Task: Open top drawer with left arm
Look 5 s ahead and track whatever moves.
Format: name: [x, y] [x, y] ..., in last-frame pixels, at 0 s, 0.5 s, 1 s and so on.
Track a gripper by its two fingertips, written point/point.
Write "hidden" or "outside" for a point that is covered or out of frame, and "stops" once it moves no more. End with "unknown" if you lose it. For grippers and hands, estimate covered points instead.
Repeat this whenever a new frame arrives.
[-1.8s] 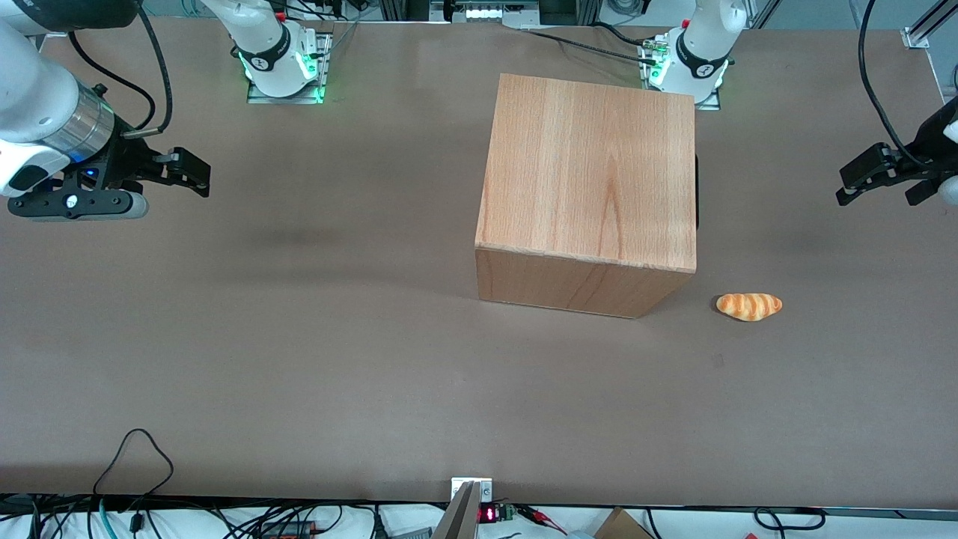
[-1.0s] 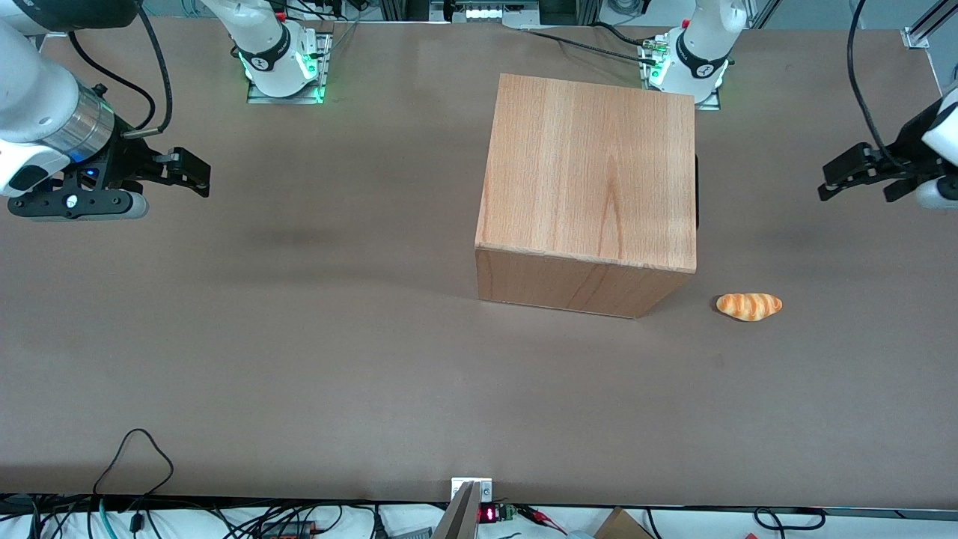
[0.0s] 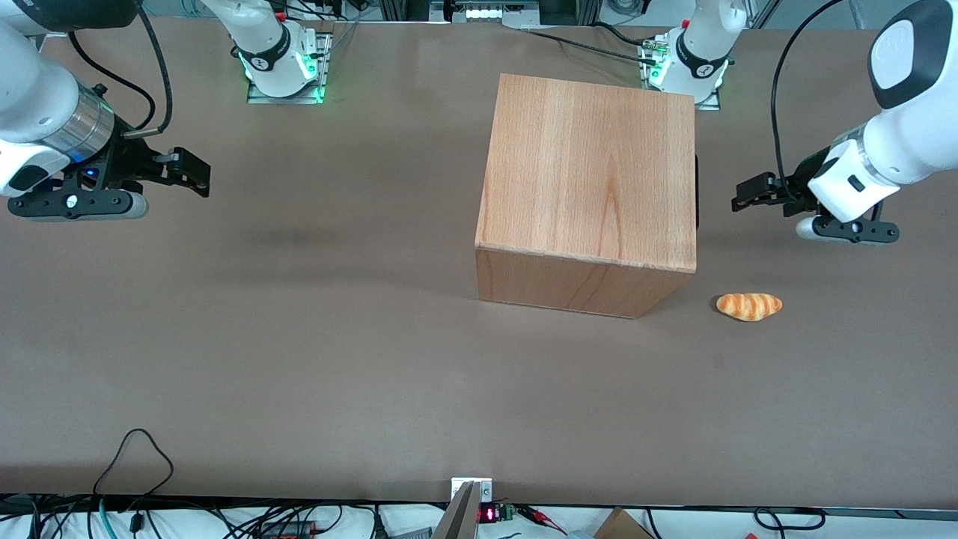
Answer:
wooden top drawer with black handle: [617, 199] [617, 199] [617, 199] [617, 199] [619, 199] [624, 200] [632, 201] [652, 203] [673, 204] [697, 206] [717, 208]
right gripper: [732, 208]/[737, 189] [709, 209]/[713, 191] [696, 208]/[700, 191] [693, 206]/[696, 191] [695, 207]/[698, 194] [700, 210]/[703, 198] [708, 213]/[711, 202] [729, 216]/[731, 205] [749, 219]/[751, 209] [774, 222]/[775, 213] [796, 225]/[797, 215]

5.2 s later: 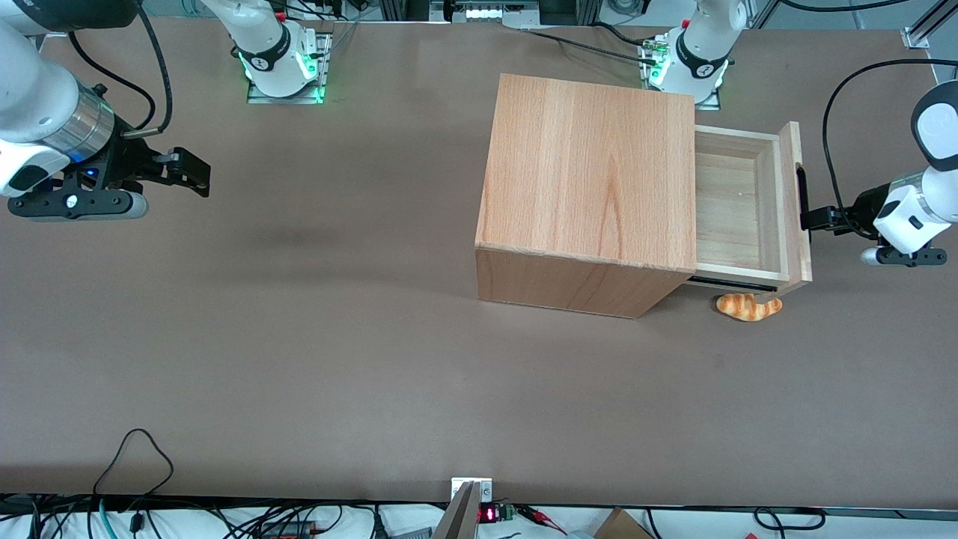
wooden top drawer with black handle: [721, 208] [734, 210] stops
right gripper: [801, 226]/[802, 216] [815, 228]/[816, 217] [822, 229]/[824, 219] [838, 234]/[847, 217] [871, 225]/[883, 202] [839, 224]/[847, 197] [814, 222]/[820, 192] [813, 217]/[819, 187] [814, 207]/[819, 177] [822, 204]/[827, 174] [846, 195]/[853, 164]

